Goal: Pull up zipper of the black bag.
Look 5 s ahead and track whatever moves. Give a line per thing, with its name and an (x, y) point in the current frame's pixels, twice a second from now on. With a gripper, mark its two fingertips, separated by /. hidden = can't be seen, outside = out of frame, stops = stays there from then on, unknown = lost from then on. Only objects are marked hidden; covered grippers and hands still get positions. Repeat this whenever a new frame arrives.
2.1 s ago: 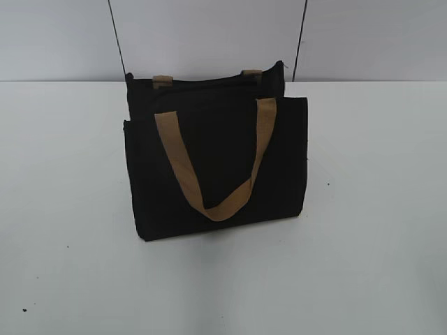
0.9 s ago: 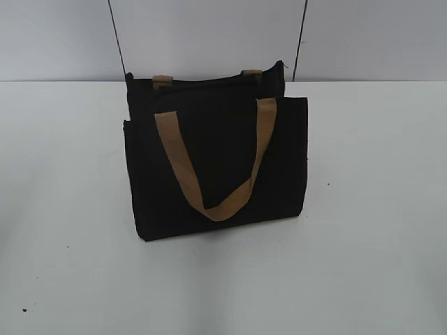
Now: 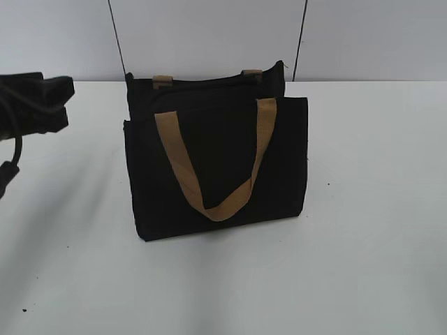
robot's left gripper: (42, 83)/(68, 88) (90, 157)/(110, 166) (135, 166)/(151, 176) (146, 164)/(161, 173) (133, 152)/(135, 152) (90, 95)/(93, 96) (84, 69)/(86, 70) (84, 50)/(86, 51) stops
robot's right gripper: outside outside outside outside outside outside outside (418, 174)/outside (241, 114)/(272, 97) (146, 113)/(177, 87) (120, 103)/(141, 87)

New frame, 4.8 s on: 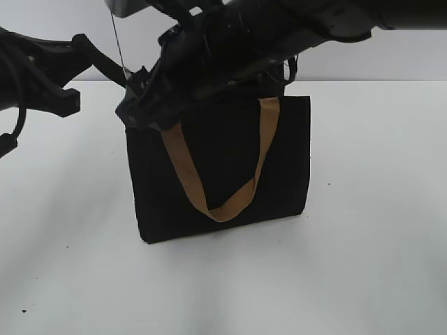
metal zipper pull with ring: (134, 88) (133, 88) (131, 90) (137, 86) (152, 79) (189, 73) (237, 77) (272, 82) (263, 88) stops
robot's left gripper: (84, 53)/(86, 55) (84, 53)/(86, 55) (84, 54)/(86, 55) (83, 58)/(86, 59) (81, 71)/(84, 72) (73, 80)/(75, 81) (61, 88)/(64, 90) (60, 90)/(62, 91) (33, 104)/(66, 109) outside/(15, 133) outside
robot's right gripper: (125, 116)/(154, 93) (125, 102)/(139, 91) (136, 105)/(144, 97) (146, 103)/(146, 103) (176, 78)/(176, 78) (215, 77)/(215, 77) (273, 82)/(273, 82) (299, 86)/(299, 86) (284, 66)/(314, 55) (294, 107)/(330, 101) (344, 146)/(383, 133)

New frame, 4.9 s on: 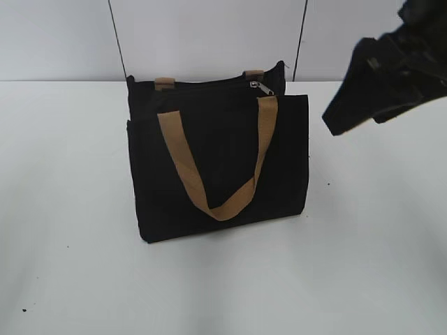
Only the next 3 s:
robot's right gripper: (331, 130)/(369, 120) outside outside stops

